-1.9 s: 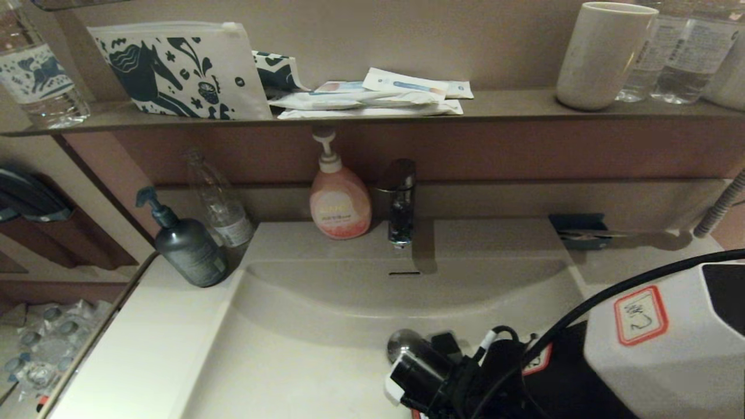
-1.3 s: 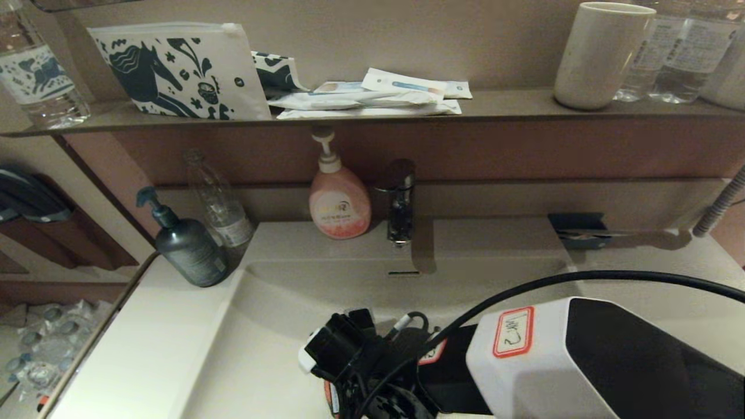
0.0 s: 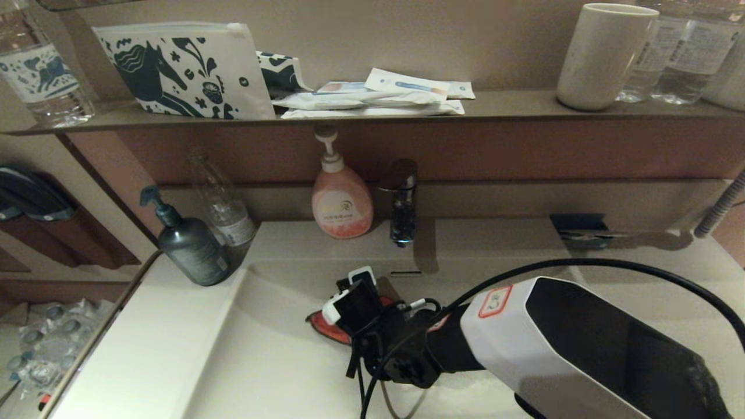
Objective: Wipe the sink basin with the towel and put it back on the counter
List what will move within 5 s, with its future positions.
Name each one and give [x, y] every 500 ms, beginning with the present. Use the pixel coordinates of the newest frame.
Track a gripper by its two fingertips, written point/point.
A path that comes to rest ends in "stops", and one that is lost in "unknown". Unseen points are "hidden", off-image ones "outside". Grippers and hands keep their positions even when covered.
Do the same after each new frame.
red towel: [353, 319] [383, 317] [434, 315] [478, 333] [506, 369] hidden hidden [419, 413] [362, 411] [309, 408] [261, 404]
robot's right gripper: [401, 316]/[402, 315] [441, 317]/[442, 316] [489, 320]/[491, 320] [535, 326]/[536, 326] [578, 373]/[579, 372] outside outside outside outside outside outside

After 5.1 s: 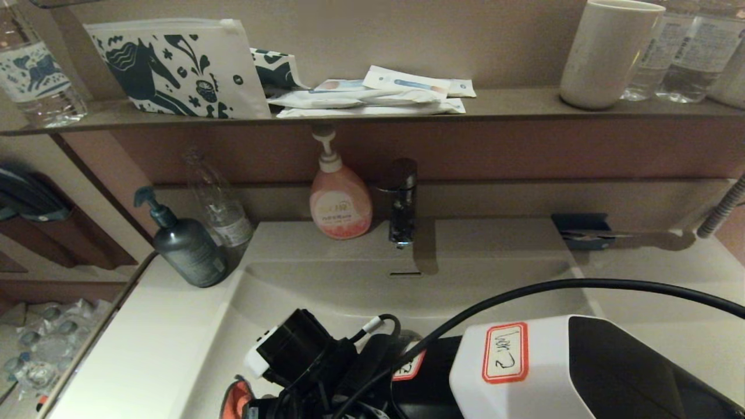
red towel: [255, 404] [270, 376] [286, 348] [302, 322] [329, 328] [346, 329] [341, 322] [321, 314] [326, 309] [344, 314] [360, 330]
robot's right gripper: outside [261, 375]/[263, 375] [285, 332]/[286, 331] [319, 309]/[321, 309] [339, 294]/[341, 294] [357, 289]/[359, 289] [336, 287]/[337, 286] [298, 296]/[300, 295] [321, 288]/[323, 288] [348, 289]/[349, 289] [379, 284]/[380, 284]

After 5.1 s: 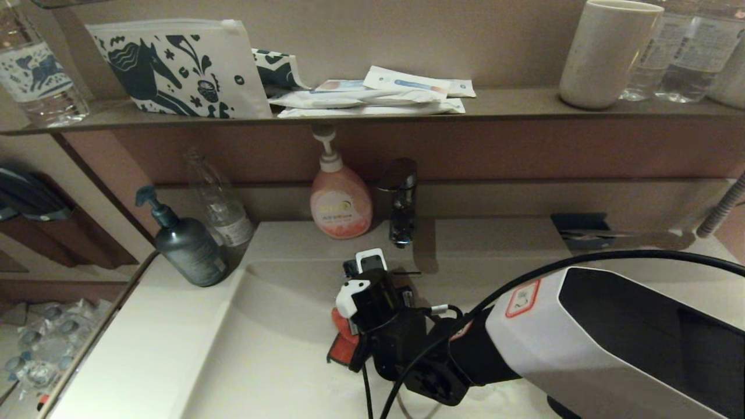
red towel: [362, 332] [378, 330] [402, 322] [439, 308] [483, 299] [524, 286] [516, 289] [485, 307] [469, 318] [481, 310] [493, 302]
robot's right gripper: [381, 284]/[383, 284] [406, 286]/[407, 286] [437, 284]/[439, 284] [472, 268]/[473, 268] [508, 261]/[509, 261] [554, 249]/[556, 249] [533, 262]/[535, 262] [489, 276]/[491, 275] [467, 277]/[469, 277] [509, 275]/[511, 275] [535, 263]/[537, 262]

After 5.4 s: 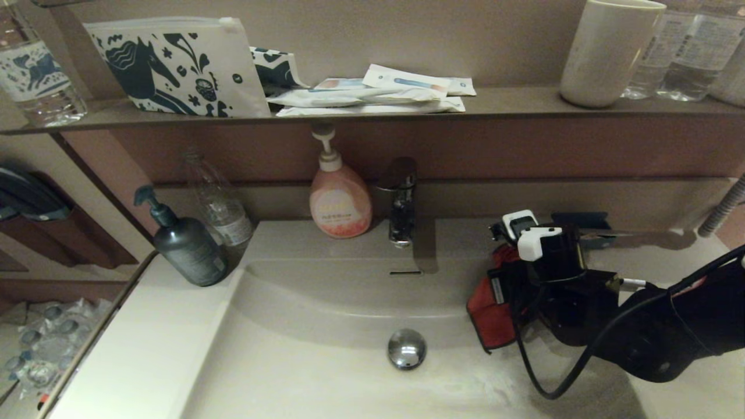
red towel: [503, 296] [502, 299] [566, 320] [658, 365] [710, 395] [727, 401] [737, 404] [714, 375] [691, 346] [673, 324] [673, 324]
robot's right gripper: [514, 257]/[516, 257] [501, 257]/[502, 257] [568, 270]/[569, 269] [674, 342]/[676, 341] [708, 396]/[710, 394] outside outside [732, 291]/[734, 291] [695, 289]/[743, 288] outside [729, 314]/[730, 314]

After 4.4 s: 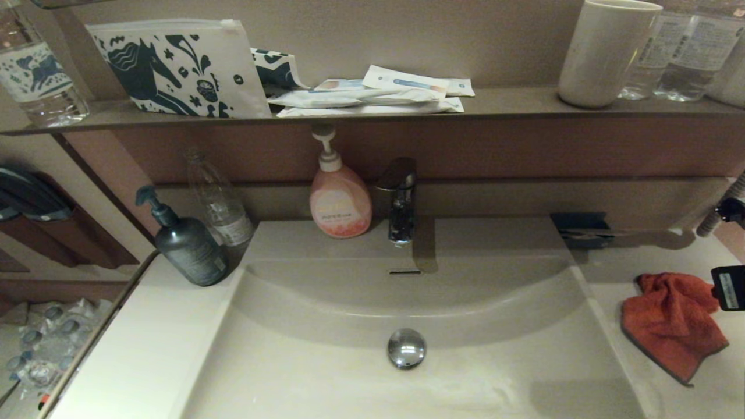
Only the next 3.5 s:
robot's right gripper: [727, 289]/outside [723, 303]/[725, 303] outside outside outside outside outside outside

